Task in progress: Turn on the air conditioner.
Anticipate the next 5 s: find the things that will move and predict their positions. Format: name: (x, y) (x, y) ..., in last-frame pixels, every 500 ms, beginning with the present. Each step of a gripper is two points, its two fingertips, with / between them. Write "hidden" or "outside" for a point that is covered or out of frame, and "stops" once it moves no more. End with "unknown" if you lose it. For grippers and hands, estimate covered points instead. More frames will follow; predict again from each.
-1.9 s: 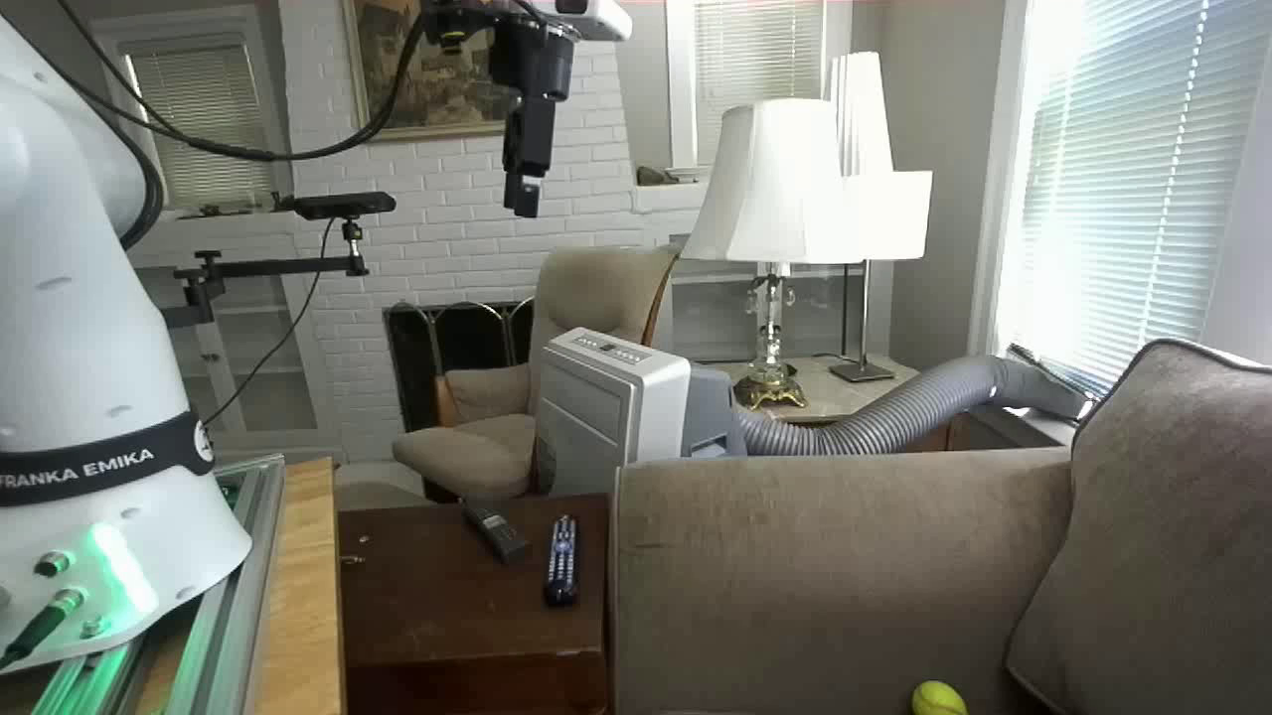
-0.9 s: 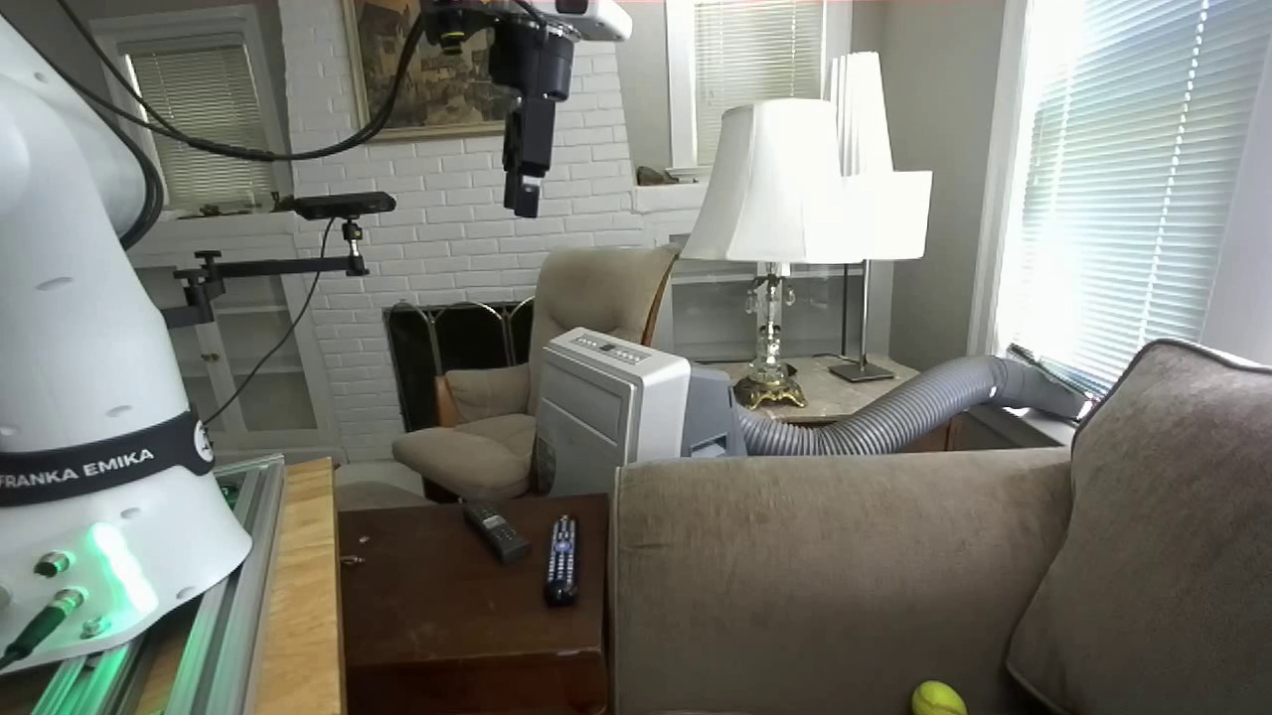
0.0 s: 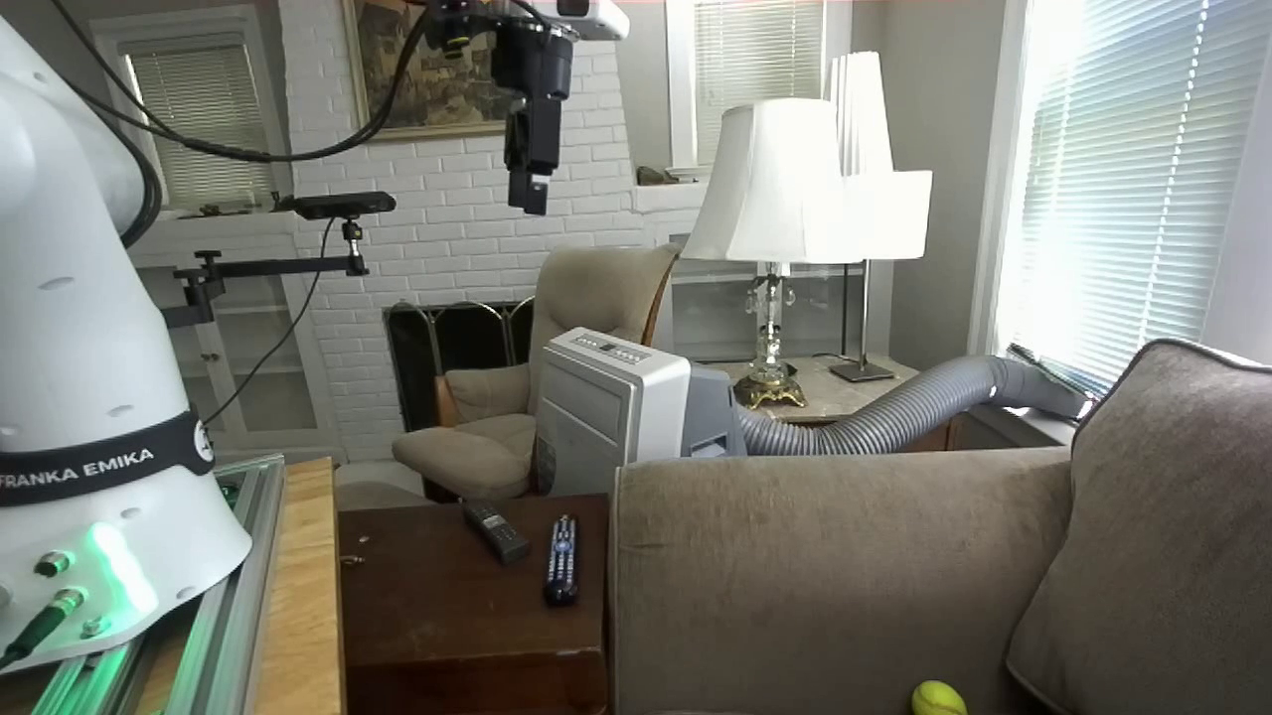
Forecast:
gripper: (536, 214)/(521, 208) (547, 207)/(519, 198) (568, 202)/(533, 191) (555, 207)/(518, 197) (555, 209)/(518, 199) (564, 220)/(528, 212) (571, 258)/(537, 251) (562, 266)/(531, 260) (565, 275)/(539, 271) (568, 286)/(545, 281) (573, 308)/(550, 300)

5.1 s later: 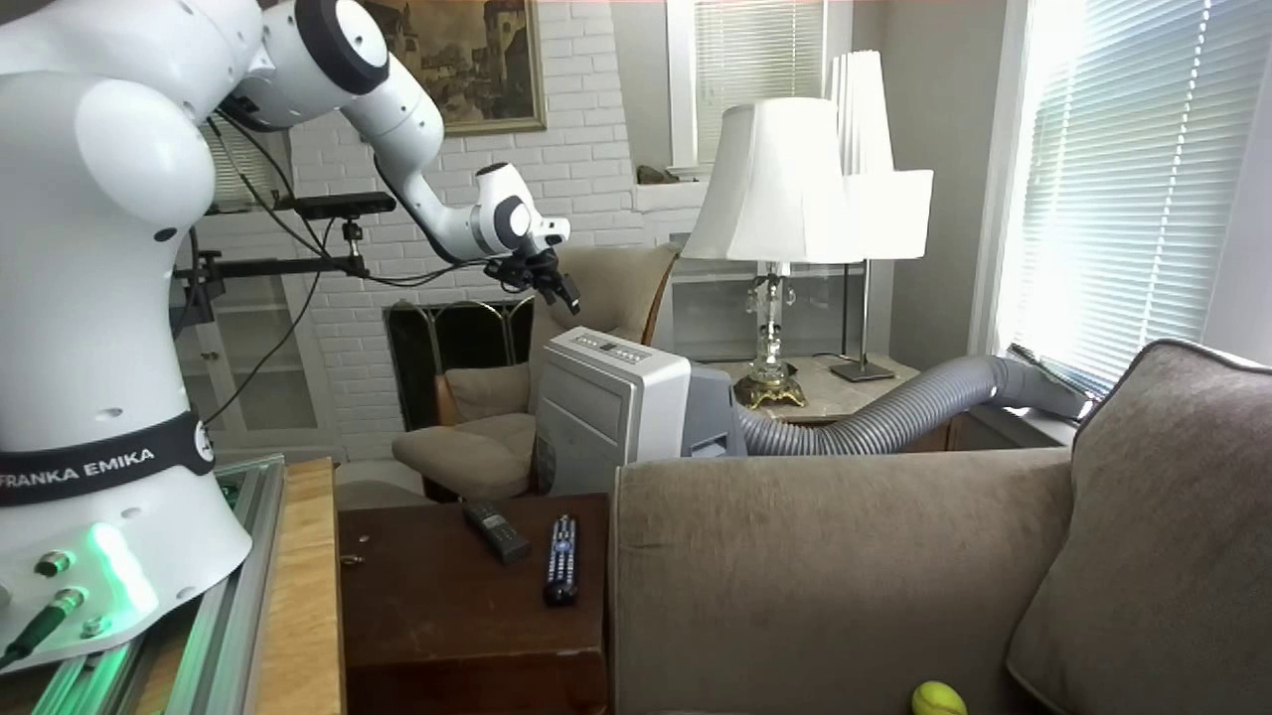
gripper: (576, 311)/(553, 303) (583, 315)/(570, 310) (567, 312)/(566, 312) (577, 316)/(577, 316) (578, 325)/(577, 325) (578, 328)/(578, 328) (578, 332)/(578, 332) (578, 334)/(578, 334) (576, 332)/(576, 332) (579, 277)/(579, 277) (605, 261)/(605, 261)

